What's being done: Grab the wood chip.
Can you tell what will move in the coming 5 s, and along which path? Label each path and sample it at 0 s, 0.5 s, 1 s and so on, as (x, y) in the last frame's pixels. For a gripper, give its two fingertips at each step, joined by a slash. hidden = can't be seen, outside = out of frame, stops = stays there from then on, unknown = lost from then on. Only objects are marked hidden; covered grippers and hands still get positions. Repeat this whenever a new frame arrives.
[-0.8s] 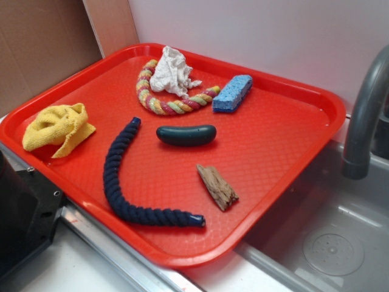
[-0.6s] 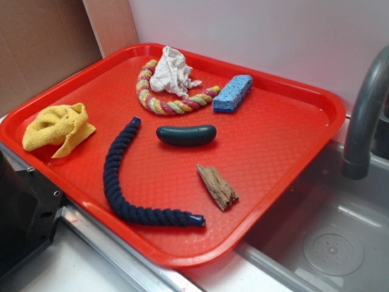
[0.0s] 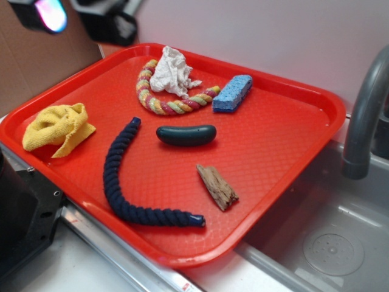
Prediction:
brown wood chip: (217, 187) (217, 187) (217, 187) (217, 187) (213, 183) (207, 180) (199, 177) (199, 176) (200, 172) (205, 169) (207, 169)
robot's right gripper: (59, 29)/(114, 36) (143, 90)/(206, 83) (153, 112)/(215, 106) (177, 168)/(237, 167) (183, 198)/(242, 199) (170, 193)/(227, 194) (165, 161)/(221, 156) (193, 160)/(249, 158) (178, 183)/(232, 183) (170, 197)/(198, 196) (177, 161)/(195, 166)

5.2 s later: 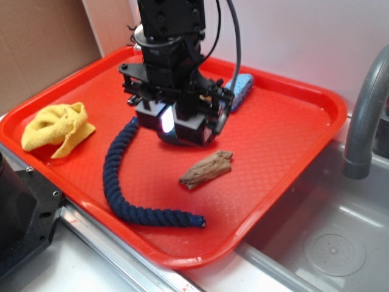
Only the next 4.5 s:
brown wood chip: (207, 169) (207, 169) (207, 169) (207, 170) (207, 170) (208, 172) (209, 174) (166, 105) (112, 2) (112, 1)
robot's right gripper: (167, 131)/(194, 139) (176, 131)/(222, 150) (211, 152)/(253, 177) (201, 162)/(242, 187) (186, 150)/(227, 173) (193, 168)/(232, 191) (199, 170)/(224, 184) (155, 105)/(185, 111) outside (118, 0)/outside

